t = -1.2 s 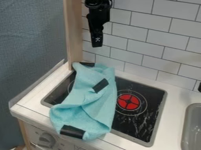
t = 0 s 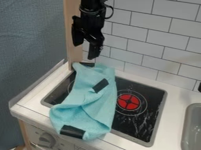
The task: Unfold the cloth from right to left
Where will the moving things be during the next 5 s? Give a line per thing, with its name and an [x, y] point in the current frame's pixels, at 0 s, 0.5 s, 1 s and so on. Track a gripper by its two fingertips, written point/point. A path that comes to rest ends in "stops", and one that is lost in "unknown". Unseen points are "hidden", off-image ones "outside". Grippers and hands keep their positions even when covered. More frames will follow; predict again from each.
light blue cloth with black tape: [88, 103] [88, 103] [88, 103] [88, 103] [88, 103] [88, 104] [88, 103] [86, 102] [84, 100] [79, 98] [75, 97]
black robot gripper: [91, 59]/[77, 45] [98, 75]/[79, 61] [101, 91]/[82, 78] [103, 96]/[87, 86] [103, 97]/[91, 89] [101, 98]/[93, 91] [96, 93]/[91, 88] [82, 86]/[77, 81] [61, 76]/[56, 71] [40, 79]/[36, 74] [27, 82]/[22, 77]

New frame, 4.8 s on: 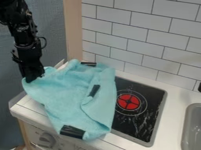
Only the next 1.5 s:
black robot gripper: [29, 82]/[25, 77] [27, 82]/[20, 77] [31, 83]/[18, 74] [35, 83]/[17, 73]

